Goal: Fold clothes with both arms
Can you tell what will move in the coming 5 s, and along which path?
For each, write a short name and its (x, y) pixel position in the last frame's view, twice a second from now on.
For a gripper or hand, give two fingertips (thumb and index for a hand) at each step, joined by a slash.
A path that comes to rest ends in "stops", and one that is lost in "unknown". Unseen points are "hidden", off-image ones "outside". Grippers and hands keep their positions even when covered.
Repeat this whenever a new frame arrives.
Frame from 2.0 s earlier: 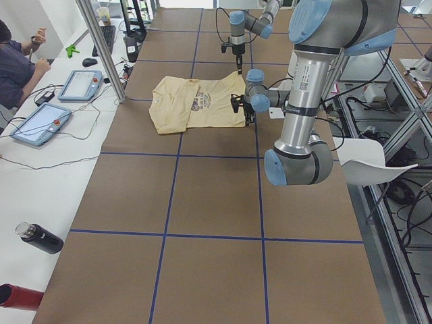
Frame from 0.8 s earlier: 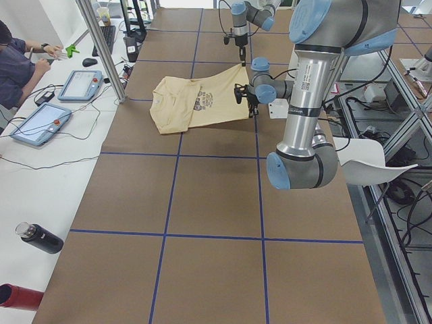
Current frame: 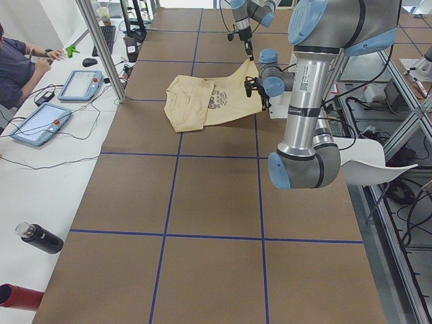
yellow printed T-shirt: (211, 99) (203, 101) (194, 103) stops
robot's left gripper: (263, 110)/(263, 110) (241, 97)/(241, 97) (209, 94)/(209, 94) (189, 100)/(189, 100) (179, 104)/(179, 104) (171, 115)/(171, 115) (172, 116)/(172, 115) (172, 122)/(172, 122) (169, 125)/(169, 125) (169, 123)/(169, 123) (169, 121)/(169, 120)
robot's right gripper: (252, 61)/(252, 61) (231, 54)/(232, 54) (210, 49)/(210, 49) (195, 53)/(195, 53) (183, 59)/(183, 59) (180, 68)/(180, 68) (182, 74)/(182, 74) stops

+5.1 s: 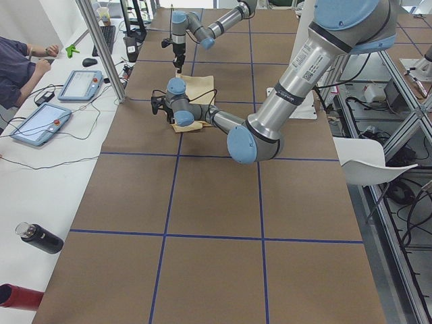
yellow printed T-shirt: (191, 103) (190, 103) (190, 104) (190, 104) (190, 104) (190, 104) (191, 104) (193, 104) (203, 103) (218, 102) (225, 102)
human hand on the left: (55, 51)/(59, 47) (45, 52)/(49, 48) (34, 52)/(39, 48) (34, 53)/(40, 52) (36, 54)/(42, 55) (36, 54)/(42, 55) (36, 54)/(42, 53) (36, 53)/(42, 52) (37, 54)/(43, 53) (38, 55)/(44, 55) (38, 55)/(44, 56)
human hand on the right: (45, 60)/(51, 63) (39, 57)/(45, 58) (33, 54)/(39, 53) (33, 53)/(40, 54) (35, 53)/(42, 55) stops
robot's left gripper: (169, 121)/(169, 120) (170, 124)/(169, 112) (174, 120)/(173, 104) (175, 115)/(174, 99) (175, 114)/(175, 98) (175, 115)/(175, 99) (175, 115)/(175, 100) (175, 115)/(174, 99) (175, 115)/(174, 100) (177, 117)/(176, 101) (178, 123)/(177, 107)
robot's right gripper: (180, 73)/(180, 73) (179, 72)/(183, 68) (194, 71)/(199, 67) (205, 78)/(210, 73) (208, 80)/(212, 75) (209, 81)/(213, 77) (211, 81)/(212, 79) (215, 79)/(215, 79) (232, 82)/(232, 82) (255, 90)/(255, 90) (268, 95)/(268, 94)

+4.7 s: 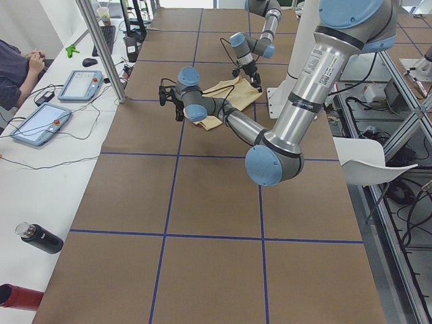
robot's left gripper: (177, 119)/(176, 103) (178, 124)/(177, 108) (180, 123)/(178, 108) (191, 121)/(189, 106) (209, 123)/(206, 108) (211, 128)/(208, 114) (211, 130)/(208, 117) (210, 128)/(208, 119) (209, 124)/(209, 124) (208, 119)/(208, 119) (198, 111)/(198, 110)
robot's right gripper: (262, 92)/(262, 92) (267, 94)/(268, 93) (247, 87)/(252, 81) (222, 73)/(229, 69) (213, 69)/(220, 66) stops

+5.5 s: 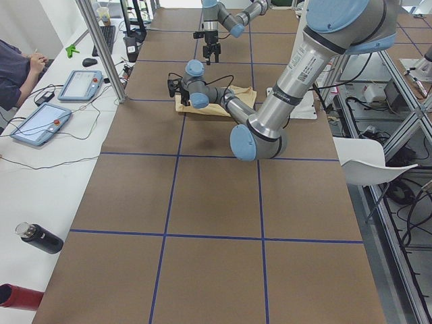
yellow printed T-shirt: (217, 102) (205, 107) (201, 108) (199, 109) stops
robot's left gripper: (182, 103)/(182, 103) (167, 107)/(167, 106) (159, 107)/(158, 104) (158, 113)/(156, 99) (169, 125)/(169, 110) (178, 133)/(178, 117) (180, 136)/(180, 120) stops
robot's right gripper: (209, 66)/(217, 63) (208, 65)/(216, 62) (208, 65)/(216, 62) (208, 66)/(215, 64) (214, 77)/(219, 73) (226, 90)/(227, 82) (227, 98)/(225, 88) (230, 100)/(228, 90) (231, 99)/(229, 89) (233, 95)/(231, 85) (234, 92)/(232, 81)

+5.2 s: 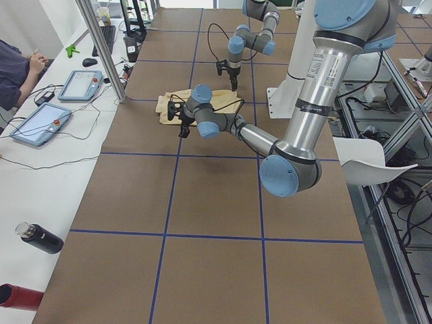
robot's left gripper: (180, 136)/(180, 120) (180, 135)/(180, 120) (180, 135)/(180, 119) (180, 135)/(180, 119) (180, 135)/(180, 120) (180, 135)/(180, 120) (181, 135)/(180, 120) (183, 131)/(182, 115) (201, 119)/(198, 104) (217, 119)/(212, 104) (225, 124)/(220, 109)
robot's right gripper: (234, 91)/(231, 80) (223, 87)/(221, 77) (212, 94)/(210, 84) (209, 96)/(207, 86) (207, 94)/(205, 84) (204, 90)/(202, 80) (197, 85)/(196, 75) (199, 83)/(197, 73) (211, 79)/(212, 72) (215, 79)/(217, 72) (215, 79)/(217, 72)

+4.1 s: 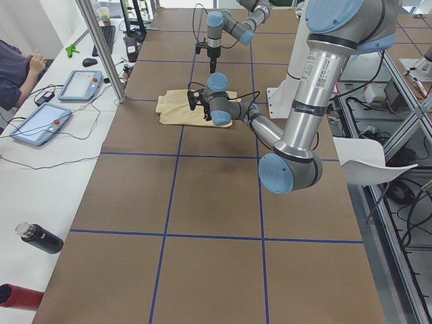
robot's left gripper: (205, 118)/(201, 102) (219, 120)/(215, 105) (226, 125)/(221, 111) (229, 128)/(224, 114) (230, 127)/(226, 116) (230, 127)/(227, 117) (230, 125)/(228, 119) (229, 122)/(229, 122) (229, 121)/(229, 120) stops
robot's right gripper: (213, 79)/(214, 72) (215, 79)/(217, 72) (215, 79)/(217, 72) (215, 79)/(217, 72) (215, 79)/(217, 72) (215, 79)/(217, 72) (215, 79)/(217, 72) (215, 79)/(217, 72) (217, 81)/(221, 74) (225, 90)/(233, 84) (226, 96)/(236, 91)

